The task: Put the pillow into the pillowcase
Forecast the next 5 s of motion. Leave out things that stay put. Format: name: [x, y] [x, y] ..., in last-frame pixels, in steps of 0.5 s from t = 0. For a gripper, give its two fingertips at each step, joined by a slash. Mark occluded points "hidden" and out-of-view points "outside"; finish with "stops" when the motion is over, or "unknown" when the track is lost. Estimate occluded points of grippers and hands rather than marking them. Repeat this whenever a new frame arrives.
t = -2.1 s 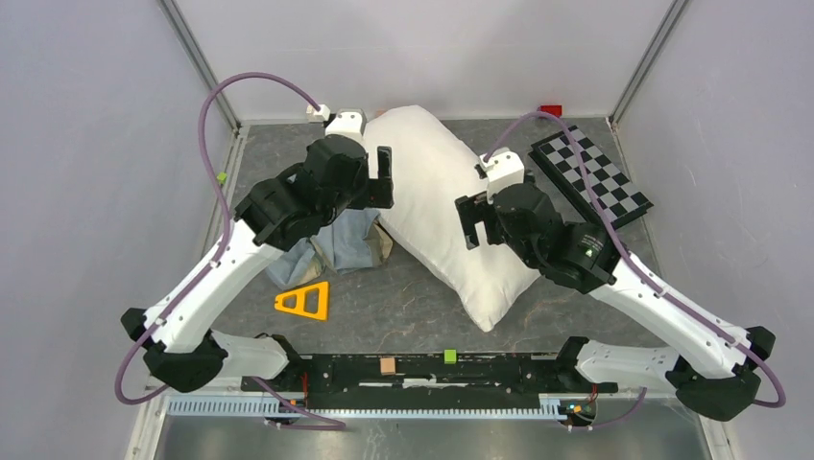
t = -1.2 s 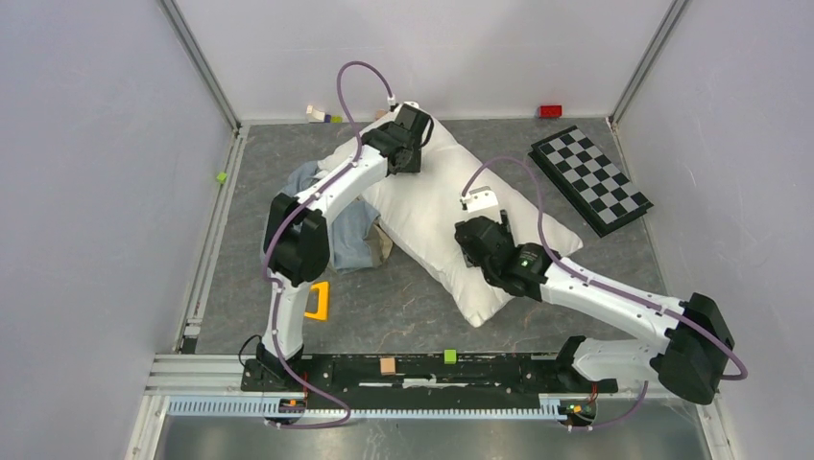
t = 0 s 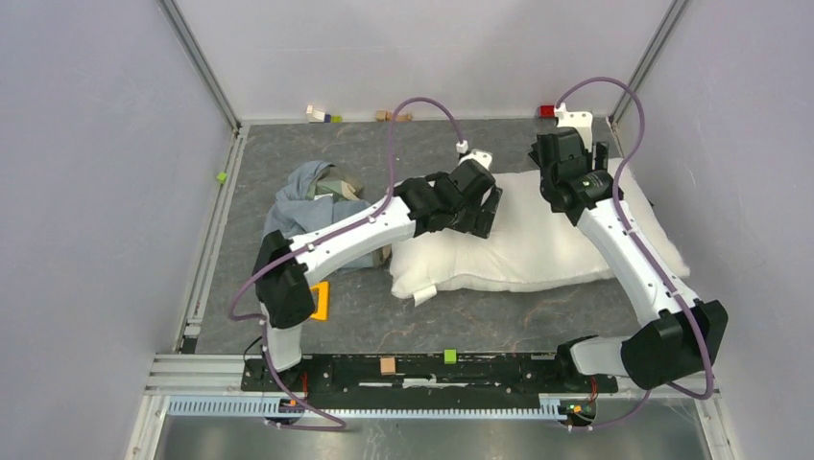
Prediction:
blue-grey pillowcase: [326, 229] [326, 229] [329, 225] [331, 218] [326, 209] [364, 191] [392, 189] [393, 199] [399, 198] [394, 179] [394, 165]
robot's left gripper: [451, 215]/[484, 225] [324, 194]/[362, 185] [335, 208]/[339, 207] [358, 144]/[358, 144] [353, 142]/[353, 142] [352, 129]/[381, 122] [345, 202]/[376, 195] [307, 235]/[336, 218] [295, 254]/[319, 232] [303, 213]/[303, 213] [277, 111]/[277, 111]
robot's right gripper: [562, 177]/[597, 178] [495, 176]/[538, 169] [451, 207]/[487, 191] [421, 211]/[453, 191] [371, 191]/[386, 180] [426, 114]/[426, 114] [528, 131]/[529, 131] [476, 157]/[514, 148] [384, 241]/[405, 216] [398, 225]/[407, 215] [437, 146]/[437, 146]

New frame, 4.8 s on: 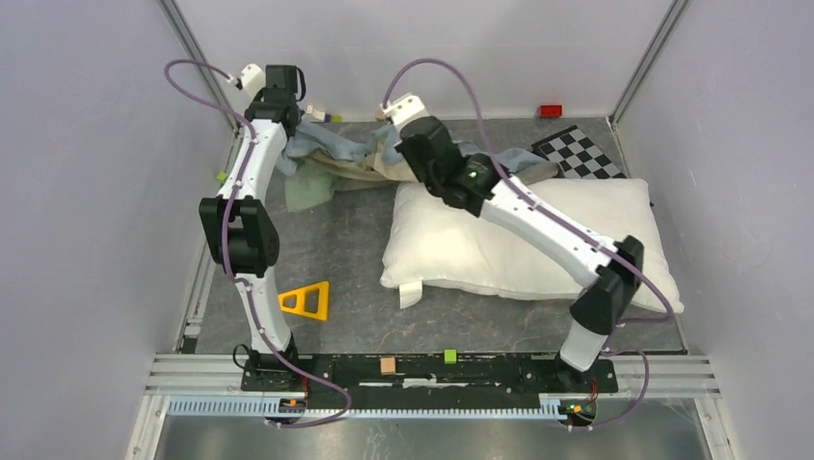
white pillow: [524, 238] [524, 238] [524, 238] [524, 238] [524, 238] [524, 238] [524, 238] [524, 238] [526, 239] [542, 221] [552, 206]
blue-grey pillowcase: [388, 160] [407, 176] [415, 200] [400, 202] [389, 196] [349, 182] [338, 197] [335, 203] [334, 210] [341, 213] [348, 217]
robot's left gripper: [284, 123]/[284, 123] [266, 138]/[274, 132] [335, 178]/[365, 166] [393, 217]/[409, 214] [377, 191]/[377, 191] [296, 175]/[296, 175] [298, 235]/[298, 235] [290, 240]/[322, 226] [348, 195]/[380, 183] [387, 193]/[387, 193] [445, 235]/[474, 232]
robot's right gripper: [424, 153]/[424, 153] [436, 243]/[436, 243] [447, 278]/[447, 278] [444, 217]/[479, 201] [488, 193]/[502, 189] [381, 143]/[381, 143] [378, 213]/[398, 200] [417, 212]/[448, 188] [434, 219]/[434, 219] [472, 193]/[472, 193] [559, 141]/[559, 141]

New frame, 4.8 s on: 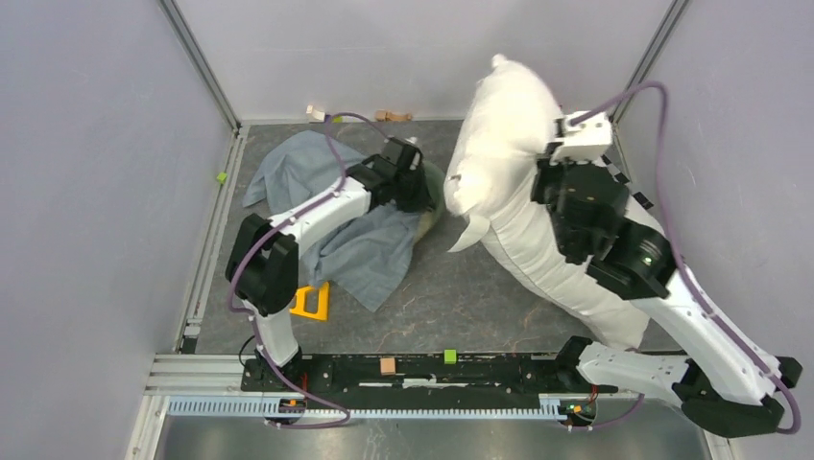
white pillow: [551, 211] [553, 199] [577, 179] [601, 162] [579, 175] [581, 183] [630, 181] [586, 199] [550, 213] stops
blue-grey pillowcase: [345, 213] [353, 221] [357, 225] [357, 225] [357, 225] [357, 225] [357, 225] [360, 226] [362, 226] stops
robot's left gripper: [433, 208]/[433, 207] [412, 221]/[441, 218] [415, 197]/[416, 197] [488, 174]/[495, 174] [397, 192]/[420, 193] [405, 190]/[423, 192] [444, 206]/[444, 206] [469, 197]/[496, 196] [382, 239]/[408, 239] [380, 288]/[406, 296] [422, 311]/[422, 311]
robot's right gripper: [540, 154]/[540, 154] [545, 143]/[545, 143] [598, 141]/[598, 141] [643, 99]/[643, 99] [601, 122]/[601, 122] [614, 126]/[614, 126] [706, 138]/[706, 138] [581, 131]/[581, 131] [559, 152]/[559, 152] stops

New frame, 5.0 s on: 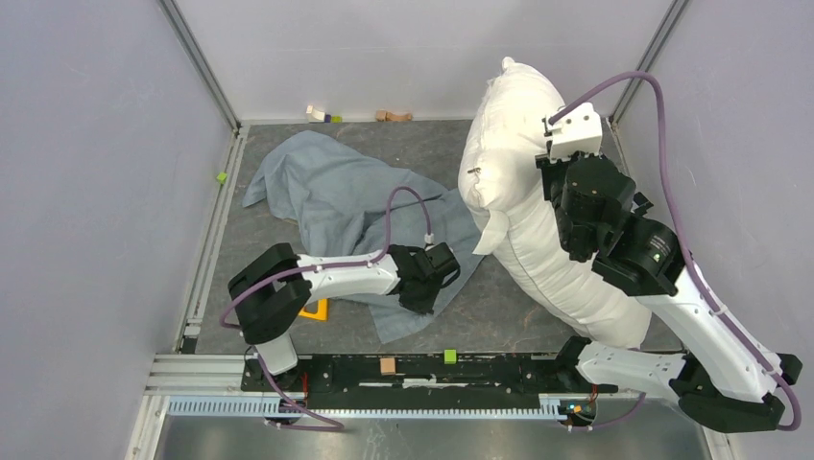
white pillow: [552, 212] [541, 217] [524, 236] [523, 250] [521, 262] [525, 263] [540, 258] [519, 245] [515, 244] [518, 247] [508, 243]
blue-grey pillowcase: [366, 230] [370, 238] [368, 244] [362, 245] [357, 245] [359, 245] [365, 247] [367, 248] [371, 248] stops
robot's left gripper: [423, 312]/[423, 312] [422, 309]/[443, 316] [372, 228]/[397, 222] [358, 211]/[382, 202] [353, 197]/[377, 187] [353, 200]/[380, 190] [381, 215]/[402, 211] [393, 214]/[393, 214] [381, 175]/[381, 175] [384, 171]/[384, 171] [371, 204]/[371, 204]
robot's right gripper: [560, 150]/[560, 150] [537, 156]/[537, 156] [481, 184]/[481, 184] [432, 226]/[453, 214] [402, 195]/[433, 170] [436, 208]/[436, 208] [468, 204]/[468, 204] [446, 160]/[446, 160] [437, 223]/[437, 223] [433, 207]/[433, 207] [421, 187]/[421, 187]

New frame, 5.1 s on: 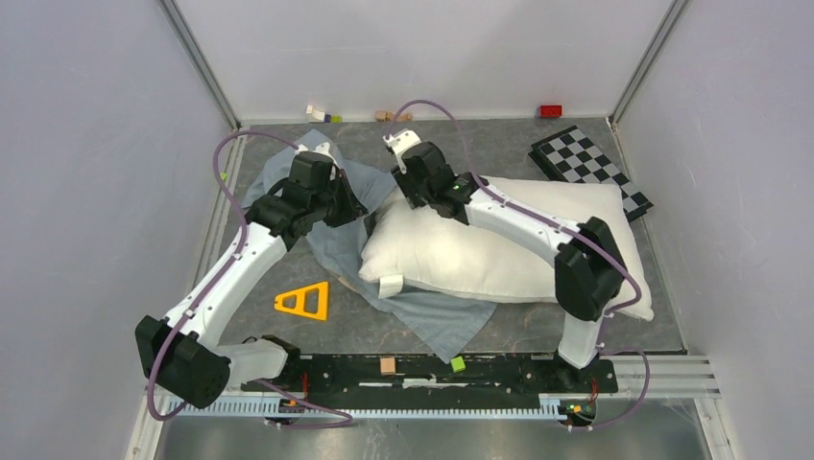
white pillow: [506, 241] [504, 240] [504, 236] [504, 222] [513, 212] stops
robot's left gripper: [367, 212]/[367, 212] [366, 220]/[366, 220] [367, 220]/[367, 220] [367, 224]/[367, 224] [393, 215]/[393, 215] [401, 213]/[401, 213] [394, 208]/[408, 201] [375, 192]/[409, 187] [368, 187]/[400, 185] [370, 173]/[402, 171] [368, 223]/[390, 224]
robot's right gripper: [411, 190]/[423, 182] [387, 240]/[408, 203] [403, 239]/[403, 239] [403, 217]/[403, 217] [400, 223]/[410, 218] [423, 188]/[459, 171] [439, 195]/[440, 194] [440, 189]/[440, 189] [432, 193]/[464, 174] [442, 203]/[467, 177] [441, 204]/[468, 180]

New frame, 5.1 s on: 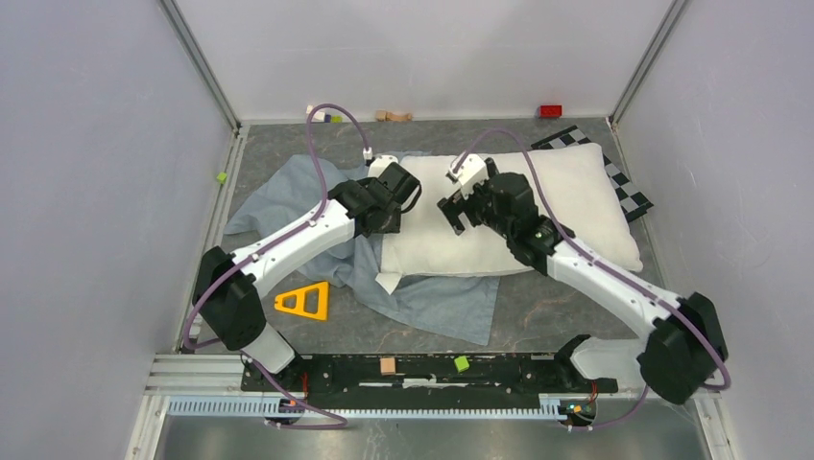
white pillow: [509, 213] [506, 212] [491, 210] [483, 206] [500, 200] [504, 200] [504, 201] [504, 203] [504, 207] [497, 241] [496, 244]
blue-grey pillowcase: [364, 247] [361, 246] [349, 244] [338, 231] [344, 220] [351, 236] [351, 236] [351, 238] [352, 242] [344, 246] [343, 247]
robot's left gripper: [367, 222]/[387, 223] [379, 220]/[380, 220] [374, 203]/[374, 203] [389, 205]/[389, 205] [433, 210]/[433, 210] [408, 208]/[408, 208] [408, 209]/[408, 209] [414, 211]/[414, 211] [427, 192]/[427, 192] [409, 227]/[422, 224] [378, 184]/[410, 176]
robot's right gripper: [443, 209]/[471, 183] [411, 262]/[428, 229] [395, 207]/[395, 207] [391, 206]/[391, 206] [398, 211]/[398, 211] [412, 218]/[419, 218] [429, 189]/[463, 183] [470, 192]/[477, 190] [456, 179]/[456, 179] [449, 231]/[466, 225] [444, 156]/[478, 138]

